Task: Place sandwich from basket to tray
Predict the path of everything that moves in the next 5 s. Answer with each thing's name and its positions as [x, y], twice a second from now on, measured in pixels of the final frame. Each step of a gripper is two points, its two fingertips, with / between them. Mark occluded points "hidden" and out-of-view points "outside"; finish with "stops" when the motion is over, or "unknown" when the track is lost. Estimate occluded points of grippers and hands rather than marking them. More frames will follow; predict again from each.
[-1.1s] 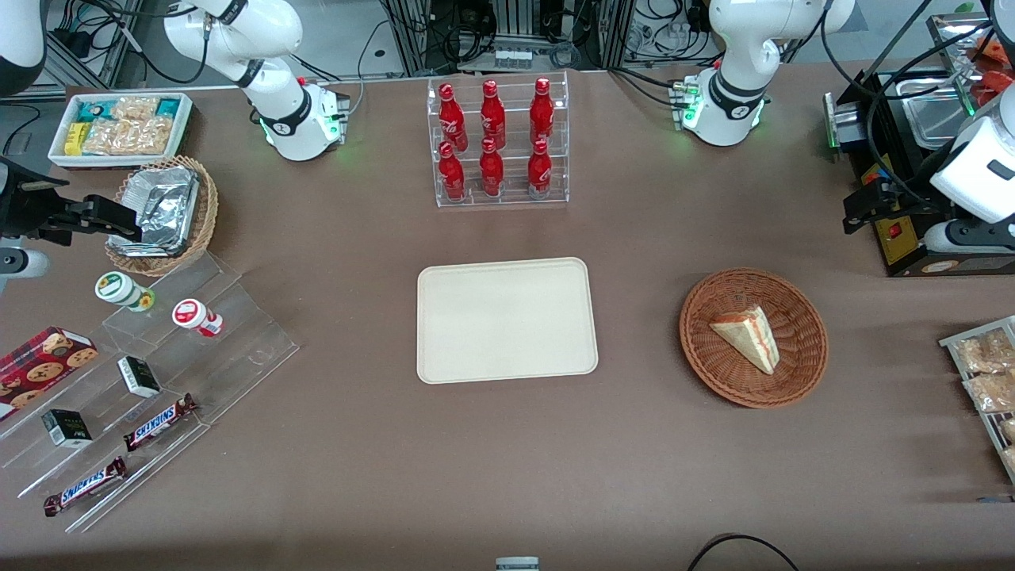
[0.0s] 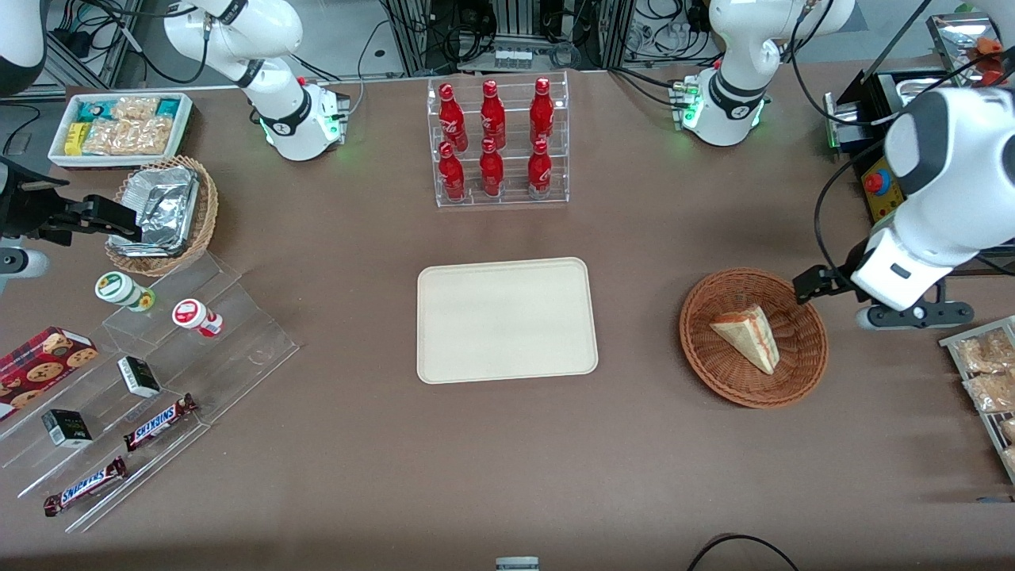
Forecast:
triangular sandwich: [750, 338] [750, 338] [750, 338] [750, 338] [750, 338] [750, 338] [756, 339] [712, 337] [621, 329] [555, 323] [523, 312]
gripper: [800, 300]/[855, 297] [776, 324]/[822, 310] [754, 333]/[792, 313] [742, 334]/[778, 314] [733, 334]/[768, 314] [738, 331]/[757, 320] [751, 329]/[758, 325] [729, 321]/[736, 318] [608, 303]/[616, 302] [545, 303]/[552, 303] [515, 295]/[522, 296]

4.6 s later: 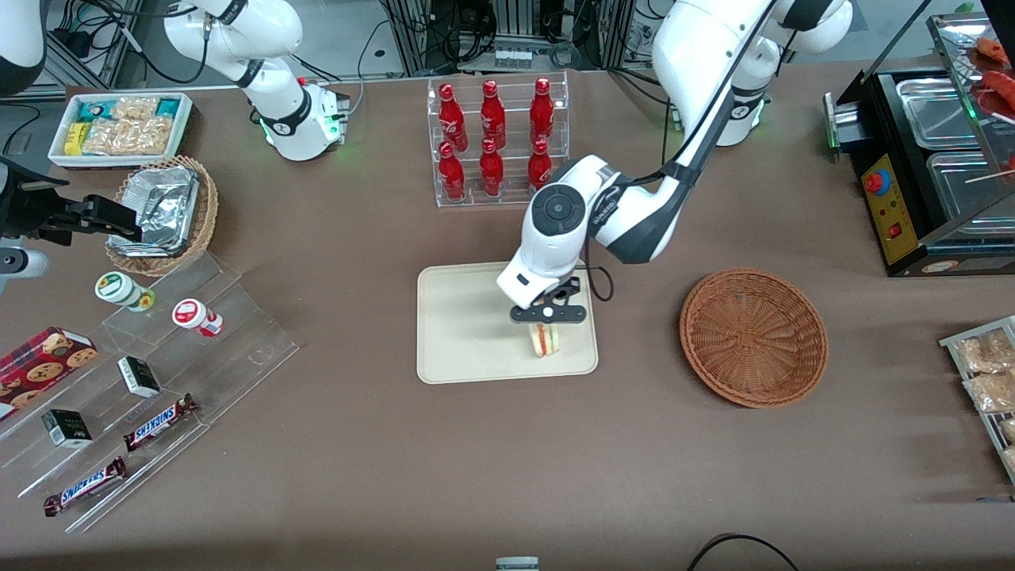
triangular sandwich: [542, 322] [517, 309] [507, 305] stops
gripper: [536, 302]/[543, 302] [510, 293]/[517, 293] [504, 286]/[511, 287] [501, 287]/[515, 289] [498, 286]/[541, 289] [570, 293]/[621, 284] [682, 277]/[739, 265] [763, 245]/[825, 240] [820, 220]/[886, 217] [840, 226]/[906, 223] [828, 247]/[894, 247]

